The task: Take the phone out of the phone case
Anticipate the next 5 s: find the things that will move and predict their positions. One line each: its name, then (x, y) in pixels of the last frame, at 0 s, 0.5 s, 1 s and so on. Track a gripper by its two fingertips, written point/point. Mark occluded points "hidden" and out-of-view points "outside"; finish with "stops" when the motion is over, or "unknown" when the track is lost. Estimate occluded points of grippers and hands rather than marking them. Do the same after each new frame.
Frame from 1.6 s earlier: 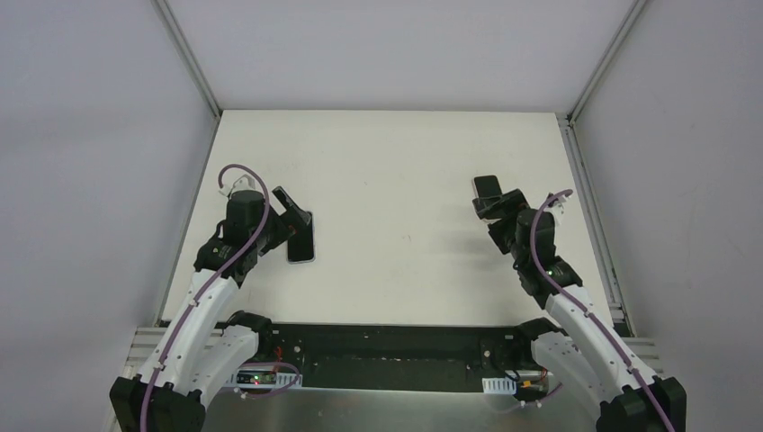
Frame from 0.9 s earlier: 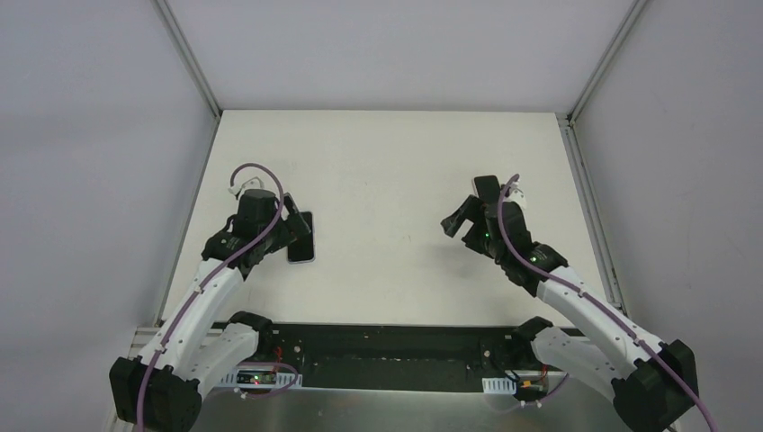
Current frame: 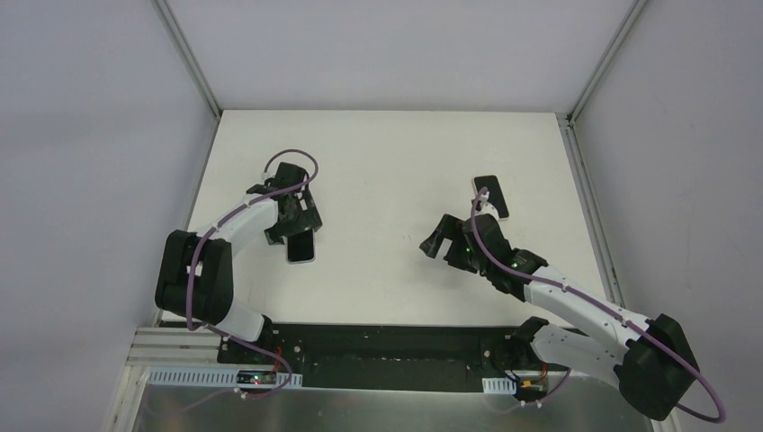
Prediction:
black phone in light blue case: (300, 237) (313, 240) (325, 242) (337, 245) (345, 248) (346, 248) (350, 246) (364, 243) stops
robot's left gripper: (287, 238)/(316, 227) (289, 241)/(316, 231) (303, 241)/(329, 237) (328, 249)/(354, 246) (329, 248)/(361, 241) (327, 259)/(355, 252) (336, 249)/(360, 242) (350, 246)/(369, 240) (357, 250)/(378, 245) (317, 246)/(341, 235) (310, 259)/(333, 248)
robot's right gripper: (422, 245)/(450, 255) (419, 247)/(447, 257) (420, 245)/(448, 255) (428, 246)/(457, 256) (431, 249)/(458, 262) (415, 250)/(442, 262) (410, 247)/(435, 258) (412, 247)/(436, 259) (415, 247)/(441, 256) (375, 241)/(406, 234) (364, 250)/(391, 232)

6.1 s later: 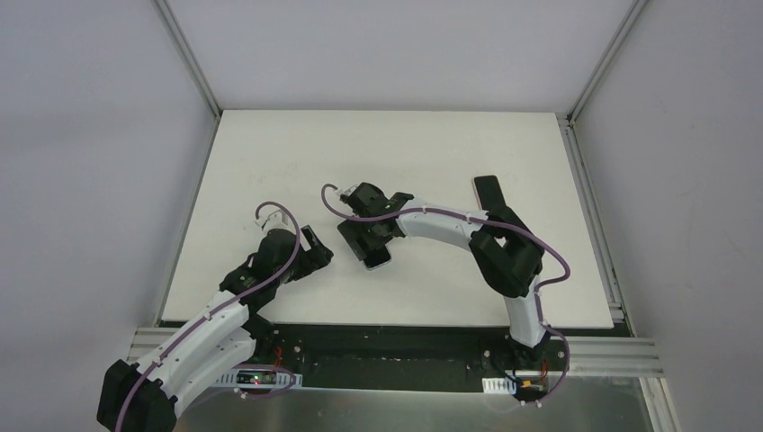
black phone in light blue case: (368, 242) (368, 242) (368, 242) (368, 242) (375, 246) (381, 249) (388, 252) (400, 255) (412, 257) (423, 259) (422, 258)
robot's left gripper: (308, 262)/(331, 251) (307, 264)/(331, 253) (307, 266)/(331, 254) (308, 266)/(331, 254) (308, 265)/(331, 254) (308, 267)/(331, 256) (310, 263)/(334, 251) (335, 252)/(357, 238) (370, 236)/(388, 226) (392, 236)/(410, 228) (408, 236)/(422, 230)
robot's right gripper: (361, 254)/(387, 236) (359, 253)/(386, 235) (357, 250)/(383, 233) (358, 248)/(384, 232) (359, 248)/(382, 234) (364, 249)/(387, 237) (379, 257)/(403, 245) (394, 260)/(419, 248) (404, 260)/(430, 249) stops

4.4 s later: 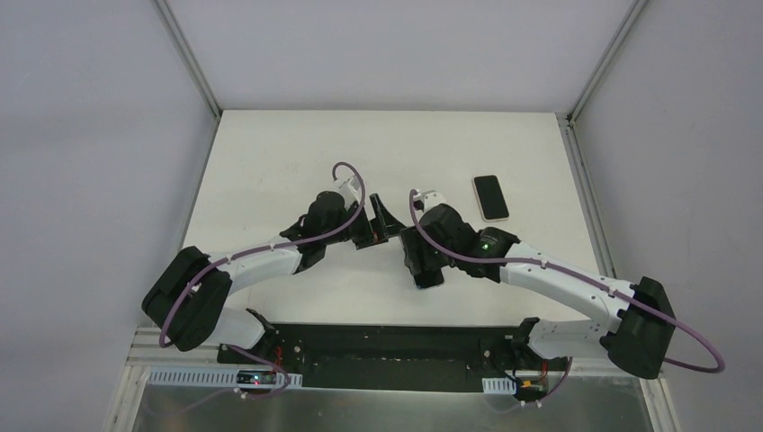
black phone in light blue case: (423, 259) (422, 259) (421, 258) (421, 258) (421, 258) (421, 257) (416, 249) (400, 228) (387, 223) (374, 218) (368, 213)
robot's left gripper: (390, 236)/(408, 228) (407, 235)/(422, 230) (411, 235)/(421, 231) (417, 234)/(422, 233) (422, 232)/(423, 231) (423, 235)/(426, 233) (424, 234)/(425, 234) (402, 212)/(403, 212) (366, 196)/(367, 195) (356, 200)/(356, 199) (357, 193)/(357, 192)
robot's right gripper: (408, 261)/(435, 250) (408, 260)/(434, 250) (407, 259)/(433, 249) (405, 258)/(432, 249) (406, 258)/(433, 250) (406, 257)/(433, 248) (406, 257)/(433, 249) (404, 252)/(437, 243) (423, 229)/(449, 234) (399, 217)/(407, 233) (388, 224)/(391, 236)

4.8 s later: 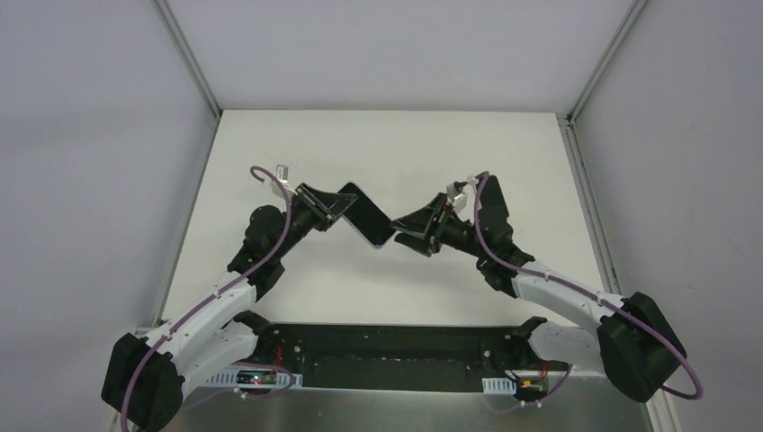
black phone in light blue case: (366, 215) (371, 211) (372, 213) (375, 215) (386, 221) (386, 220) (386, 219) (385, 217) (385, 210) (386, 202) (382, 198)
robot's left gripper: (355, 196)/(356, 195) (360, 192)/(361, 191) (361, 190)/(361, 190) (363, 192)/(363, 188) (367, 197)/(367, 194) (372, 202)/(373, 199) (373, 201)/(373, 200) (372, 200)/(372, 200) (370, 188)/(370, 187) (368, 183)/(368, 182) (363, 181)/(363, 180)
robot's right gripper: (391, 222)/(395, 235) (383, 216)/(384, 229) (376, 210)/(375, 214) (379, 215)/(379, 216) (391, 220)/(391, 221) (390, 219)/(390, 220) (390, 218)/(390, 218) (392, 216)/(393, 227) (420, 215)/(429, 226) (422, 233)/(434, 241) (408, 233)/(415, 238)

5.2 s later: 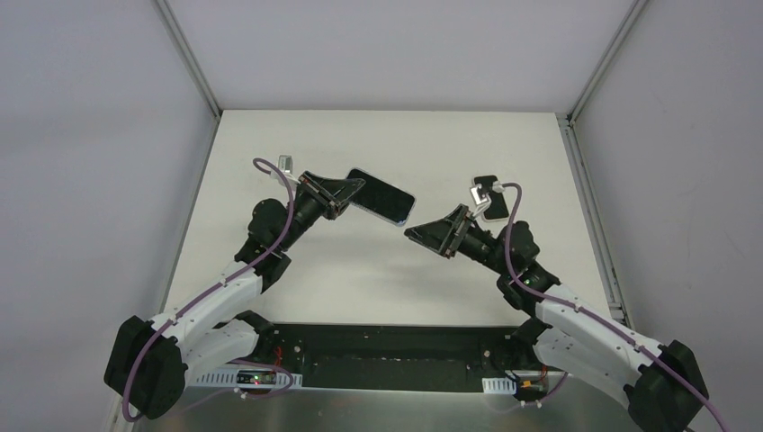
black phone in light blue case: (380, 197) (380, 196) (379, 195) (379, 195) (380, 195) (381, 196) (388, 198) (391, 198) (394, 200) (397, 203) (400, 207)
robot's left gripper: (363, 181)/(363, 180) (363, 181)/(363, 179) (362, 180)/(362, 179) (361, 180)/(361, 179) (359, 181)/(359, 180) (362, 181)/(362, 180) (371, 183)/(371, 182) (376, 184)/(376, 182) (379, 184)/(379, 183) (383, 186)/(383, 185) (385, 187)/(385, 186)
robot's right gripper: (406, 230)/(410, 234) (395, 226)/(396, 227) (391, 223)/(391, 224) (388, 219)/(387, 220) (386, 223)/(386, 223) (386, 225)/(386, 225) (391, 231)/(392, 229) (395, 233)/(395, 231) (396, 235)/(397, 232) (399, 242)/(399, 239) (400, 246)/(401, 242)

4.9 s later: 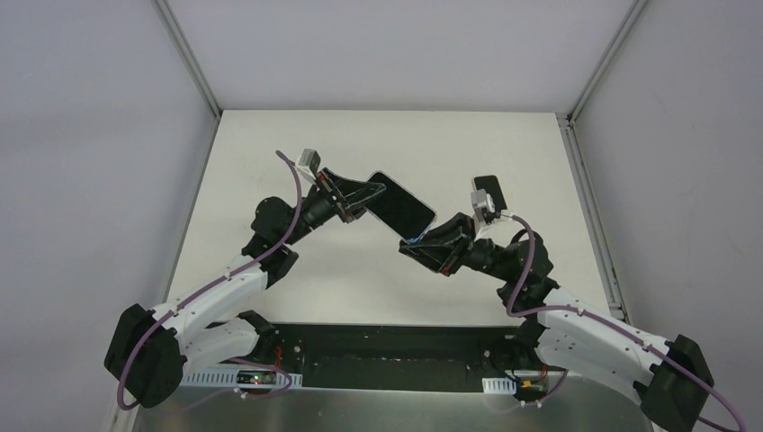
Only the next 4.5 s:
black phone in light blue case: (399, 206) (403, 210) (403, 211) (401, 211) (394, 209) (387, 212) stops
robot's left gripper: (385, 187)/(385, 186) (388, 188)/(388, 187) (389, 190)/(389, 188) (387, 190)/(387, 189) (379, 188)/(378, 187) (371, 191)/(371, 190) stops
robot's right gripper: (400, 245)/(400, 242) (403, 249)/(403, 245) (404, 253)/(405, 244) (411, 263)/(414, 242) (440, 233)/(445, 223) (430, 210)/(432, 213) (420, 212)/(421, 215) (417, 206)/(417, 208) stops

